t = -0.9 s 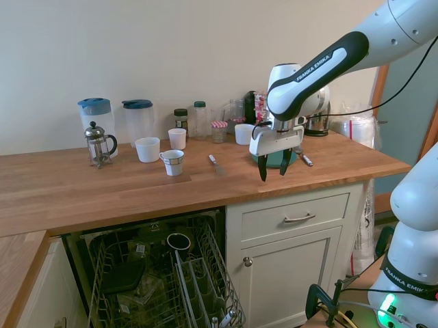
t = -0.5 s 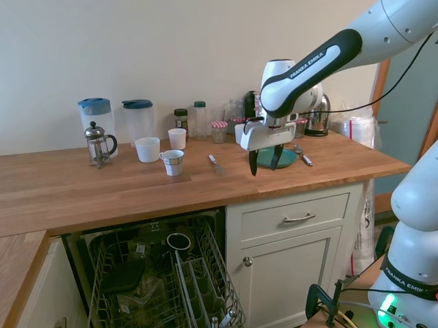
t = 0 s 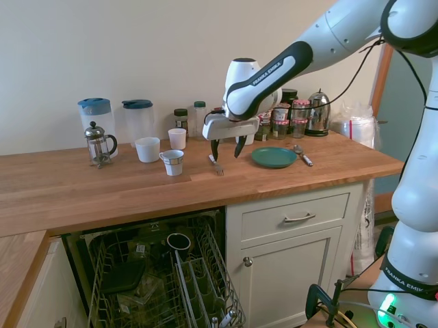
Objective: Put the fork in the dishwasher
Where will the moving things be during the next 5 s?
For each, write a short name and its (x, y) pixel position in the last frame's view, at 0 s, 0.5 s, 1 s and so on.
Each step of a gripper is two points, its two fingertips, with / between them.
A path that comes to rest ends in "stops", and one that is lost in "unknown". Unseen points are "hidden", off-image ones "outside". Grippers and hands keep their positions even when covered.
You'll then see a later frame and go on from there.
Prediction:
fork with white handle: (216, 164) (216, 164) (216, 164) (216, 164) (216, 163) (217, 163) (217, 163) (209, 161) (210, 148) (213, 150) (212, 162)
robot gripper: (216, 161)/(235, 158) (203, 154)/(222, 152) (205, 156)/(224, 154) (205, 159)/(224, 158) (207, 160)/(221, 159) (209, 161)/(218, 160) (211, 161)/(215, 161) (202, 156)/(207, 156) (201, 141)/(205, 142) (201, 139)/(206, 140) (199, 150)/(204, 151)

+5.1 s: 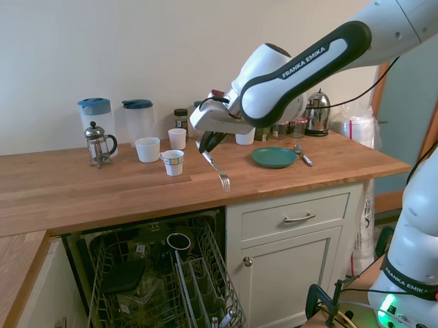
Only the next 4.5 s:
fork with white handle: (212, 164) (197, 196) (187, 214) (189, 231) (193, 249) (185, 249) (188, 250) (189, 253) (192, 259) (203, 272)
robot gripper: (199, 152)/(204, 153) (181, 181)/(185, 183) (171, 198)/(175, 201) (173, 215)/(176, 218) (177, 233)/(180, 236) (169, 234)/(173, 238) (173, 236)/(176, 239) (175, 239)/(178, 242) (173, 241)/(179, 246) (168, 240)/(179, 249)

